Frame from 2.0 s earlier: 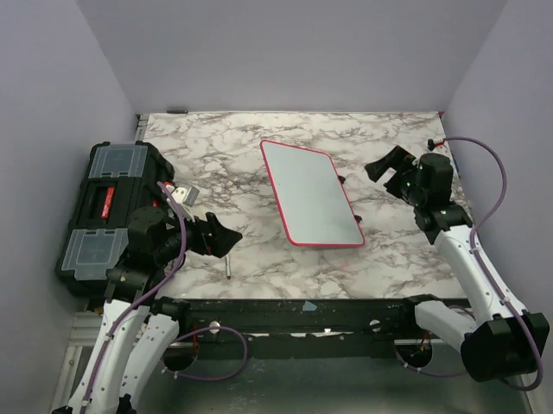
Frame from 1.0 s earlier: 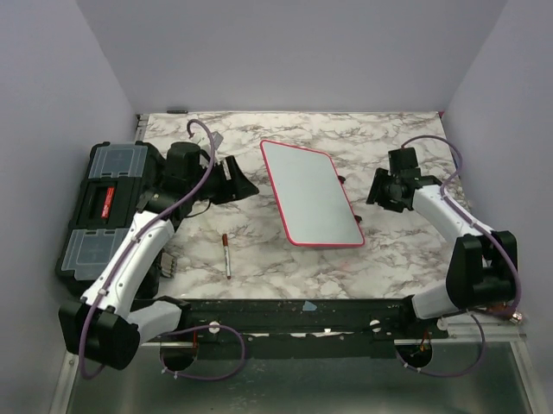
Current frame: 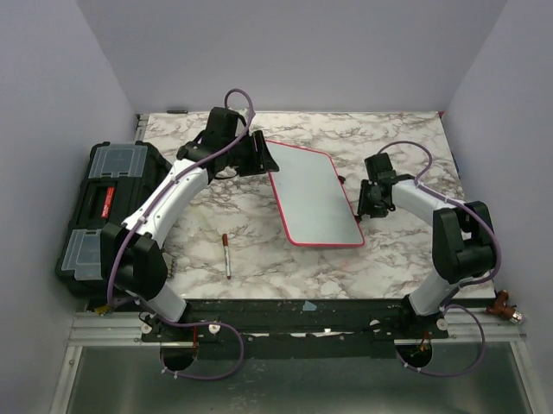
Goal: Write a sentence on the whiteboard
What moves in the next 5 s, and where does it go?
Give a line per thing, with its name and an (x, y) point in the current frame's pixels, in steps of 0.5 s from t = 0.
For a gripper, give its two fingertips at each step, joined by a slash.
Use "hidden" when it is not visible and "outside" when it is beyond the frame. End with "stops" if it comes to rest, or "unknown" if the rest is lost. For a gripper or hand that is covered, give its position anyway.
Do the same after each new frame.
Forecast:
red-framed whiteboard: (310, 195) (305, 195) (295, 192) (283, 186) (275, 177) stops
robot's left gripper: (266, 171)/(277, 168) (269, 162)/(281, 160) (272, 158)/(284, 157) (261, 144)/(283, 144) (227, 155)/(255, 157) (201, 205)/(231, 204) (202, 242)/(225, 235) (209, 255)/(226, 249) (214, 261)/(228, 256) (225, 261)/(227, 260) (224, 253)/(225, 252)
robot's right gripper: (360, 215)/(369, 216) (350, 224)/(359, 224) (330, 231)/(340, 232) (300, 235)/(309, 235) (276, 233)/(285, 232) (273, 230)/(282, 229) (283, 229)/(293, 228) (297, 227)/(308, 226) (302, 226)/(313, 225) (307, 227)/(318, 226) (308, 228)/(319, 226)

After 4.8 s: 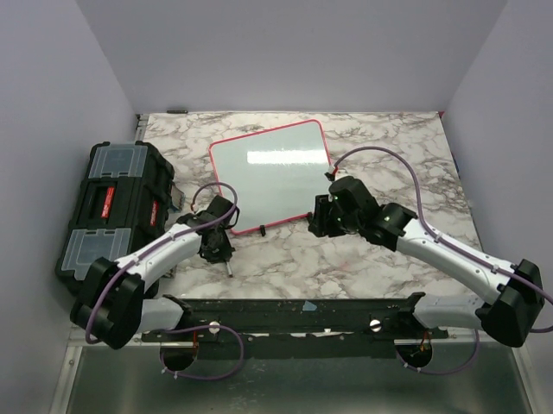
white marker pen: (226, 257) (224, 245) (240, 221) (246, 212) (251, 206) (262, 208) (272, 210) (271, 211) (270, 213) stops
red-brown marker cap: hidden (214, 225) (232, 199) (239, 191) (243, 185) (252, 190) (260, 191) (258, 195) (255, 198) (253, 201) (251, 204)
robot's left gripper: (225, 259)/(226, 259) (223, 246)/(224, 245) (241, 224)/(243, 223) (253, 212)/(254, 211) (251, 210)/(255, 209) (224, 202)/(246, 201) (228, 189)/(250, 190) (244, 195)/(259, 193) (253, 194)/(262, 191) (255, 197)/(259, 196) (254, 202)/(256, 202)
robot's right gripper: (310, 228)/(321, 226) (294, 230)/(303, 227) (268, 233)/(273, 230) (256, 226)/(260, 225) (254, 224)/(254, 224) (267, 222)/(267, 221) (281, 226)/(281, 226) (283, 224)/(283, 224) (281, 223)/(281, 222) (276, 226)/(276, 225) (273, 229)/(283, 212)

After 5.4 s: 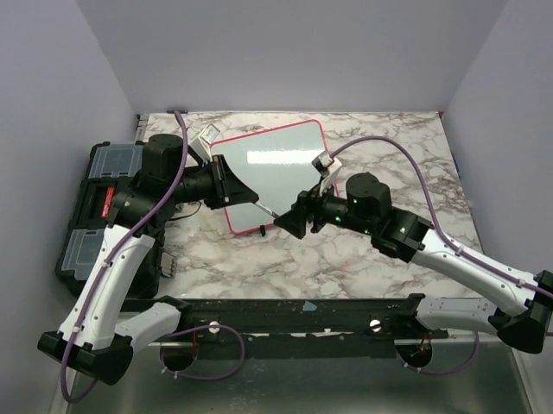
white marker pen: (270, 212) (268, 201) (266, 198) (261, 195) (259, 191) (255, 190) (253, 189) stops
robot's left gripper: (255, 196)/(257, 195) (253, 186)/(255, 186) (252, 185)/(254, 185) (249, 183)/(250, 183) (247, 180)/(248, 180) (241, 181)/(242, 181) (239, 178)/(240, 178) stops
robot's right gripper: (275, 220)/(290, 207) (270, 207)/(279, 200) (265, 208)/(267, 201) (256, 201)/(257, 197) (255, 198)/(255, 194) (252, 196)/(252, 193) (251, 191)/(251, 190) stops

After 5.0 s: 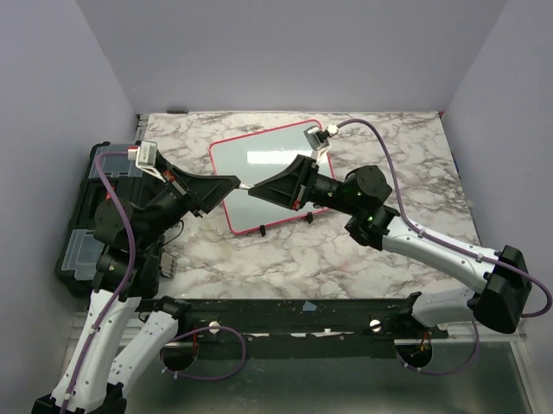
white marker pen: (250, 187) (257, 196) (272, 207) (294, 210) (305, 211) (314, 212) (318, 212) (322, 211) (321, 211) (319, 210) (313, 204)
robot's left gripper: (237, 175)/(238, 175) (239, 183)/(240, 183) (226, 179)/(227, 178) (213, 187)/(215, 185) (218, 223)/(220, 221) (222, 238)/(224, 236) (222, 247)/(224, 246) (215, 250)/(226, 241) (203, 244)/(225, 228) (199, 199)/(227, 196) (204, 163)/(231, 165)
robot's right gripper: (249, 192)/(249, 192) (252, 200)/(252, 199) (272, 208)/(272, 207) (294, 214)/(294, 213) (307, 213)/(307, 212) (314, 214)/(315, 213) (323, 213)/(324, 213) (322, 213)/(323, 213) (323, 213)/(324, 213) (318, 212)/(320, 211) (314, 204)/(315, 203)

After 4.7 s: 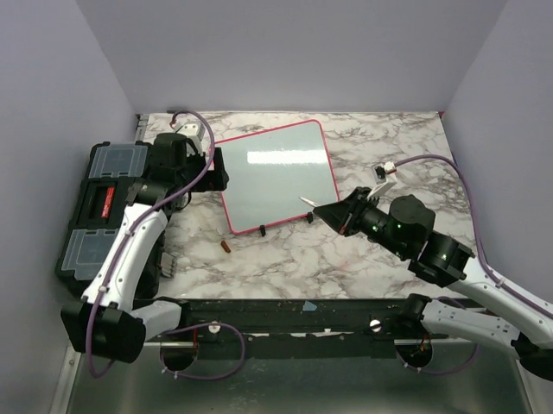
red-framed whiteboard: (274, 175) (274, 175) (274, 175) (274, 175) (274, 175) (274, 175) (276, 176) (281, 180) (285, 181) stops
white marker pen: (317, 206) (309, 202) (299, 191) (284, 197) (272, 186) (257, 179) (250, 174) (253, 174) hidden hidden (263, 179)
robot's left gripper: (197, 177)/(226, 178) (207, 139)/(230, 140) (203, 141)/(217, 138) (213, 137)/(221, 132) (230, 145)/(234, 141) (232, 144)/(234, 142) (234, 143)/(235, 143) (237, 150)/(237, 150) (248, 157)/(249, 157) (250, 159)/(251, 159) (246, 163)/(247, 163)
robot's right gripper: (316, 208)/(318, 208) (309, 203)/(311, 203) (299, 193)/(300, 193) (285, 199)/(287, 198) (272, 187)/(274, 187) (257, 181)/(259, 181) (247, 175)/(249, 175) (249, 172)/(251, 171) (264, 184)/(266, 184) (262, 181)/(264, 181) (261, 181)/(263, 180)

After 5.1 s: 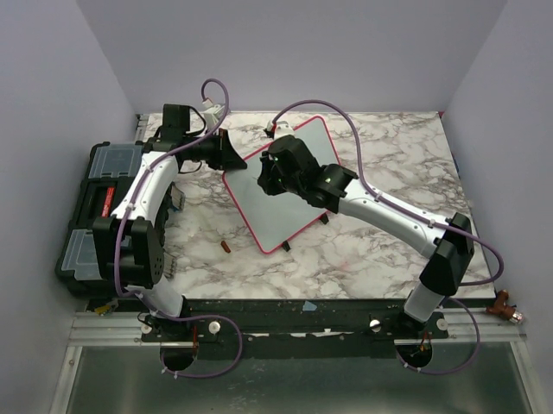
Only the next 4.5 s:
white marker pen: (263, 179) (257, 182) (253, 184) (252, 183) (254, 191) (256, 183) (257, 183) (262, 191) (264, 195) (253, 197)
robot's right gripper: (260, 181)/(262, 181) (255, 182)/(257, 182) (251, 185)/(253, 185) (250, 185)/(252, 184) (255, 191)/(256, 190) (256, 181)/(258, 180) (255, 181)/(258, 180) (262, 192)/(264, 191) (262, 198)/(264, 197) (253, 196)/(255, 196)

